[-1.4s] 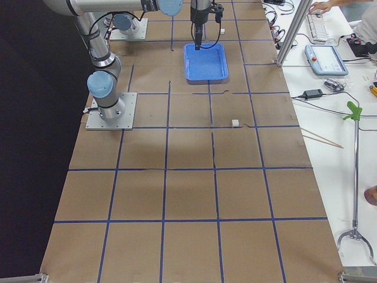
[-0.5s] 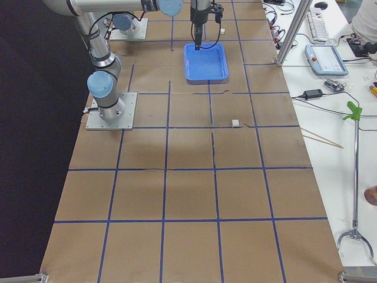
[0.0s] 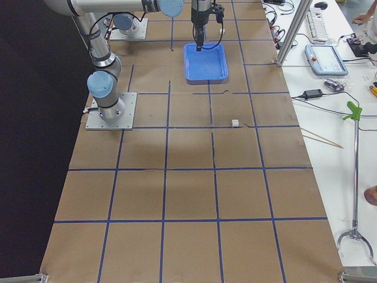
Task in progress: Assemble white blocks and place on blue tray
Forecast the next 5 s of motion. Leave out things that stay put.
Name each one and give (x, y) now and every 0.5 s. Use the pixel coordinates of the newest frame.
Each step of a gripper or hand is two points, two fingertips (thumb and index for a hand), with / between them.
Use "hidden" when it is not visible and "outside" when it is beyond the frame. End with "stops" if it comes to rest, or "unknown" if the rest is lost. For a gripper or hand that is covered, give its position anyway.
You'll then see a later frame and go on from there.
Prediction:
white block: (222, 31) hidden hidden hidden (222, 31) (222, 31) (222, 31) (222, 31) (222, 31) (221, 33) (220, 39)
human hand: (358, 24)/(352, 22) (356, 24)/(351, 22) (355, 25)/(350, 22) (353, 25)/(348, 22) (351, 24)/(347, 21) stops
robot's left gripper: outside outside/(209, 1) (223, 6)/(223, 13) (220, 15)/(219, 23) (212, 21)/(211, 28) (216, 23)/(214, 30) (219, 25)/(218, 32) (222, 26)/(221, 33) (222, 30)/(221, 35) (223, 30)/(223, 32) (223, 33)/(222, 36)
robot's right gripper: (198, 39)/(199, 51) (198, 45)/(208, 55) (205, 68)/(222, 74) (220, 88)/(240, 89) (233, 97)/(252, 95) (233, 110)/(251, 109) (230, 120)/(246, 118) (228, 124)/(243, 121) (229, 125)/(242, 123) (231, 124)/(239, 123) (233, 123)/(239, 122)

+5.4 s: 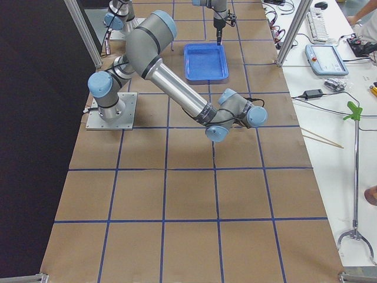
white block: (219, 44) (215, 47) (211, 51) (208, 55) (206, 57) (205, 58) (203, 60) hidden hidden hidden hidden
robot's left gripper: (219, 42)/(219, 46) (210, 54)/(210, 57) (207, 55)/(206, 59) (209, 55)/(204, 57) (206, 58)/(200, 59) (205, 60)/(200, 60) (209, 58)/(198, 59) (212, 41)/(199, 44) (204, 7)/(192, 12) outside outside
robot's right gripper: (234, 121)/(240, 120) (229, 108)/(235, 107) (221, 99)/(228, 99) (216, 97)/(222, 97) (213, 93)/(220, 93) (212, 89)/(218, 89) (210, 87)/(216, 87) (209, 84)/(215, 84) (209, 74)/(215, 74) (206, 64)/(211, 64) (203, 63)/(208, 63)

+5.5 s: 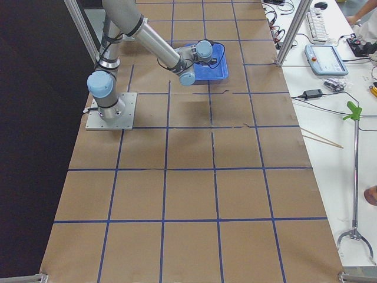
robot's left gripper: outside outside outside outside/(207, 0) outside/(208, 3) outside/(207, 3) outside/(207, 2) outside/(206, 2) outside/(206, 2) outside/(203, 2) outside/(200, 1)

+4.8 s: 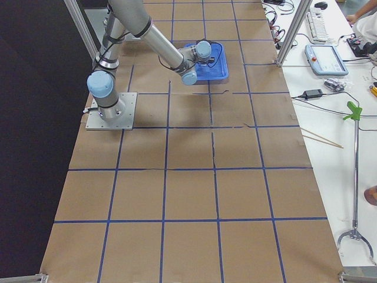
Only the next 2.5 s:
robot's right gripper: (199, 63)/(207, 63) (198, 62)/(209, 63) (201, 59)/(214, 61) (206, 55)/(219, 61) (209, 53)/(217, 64) (204, 39)/(204, 51)

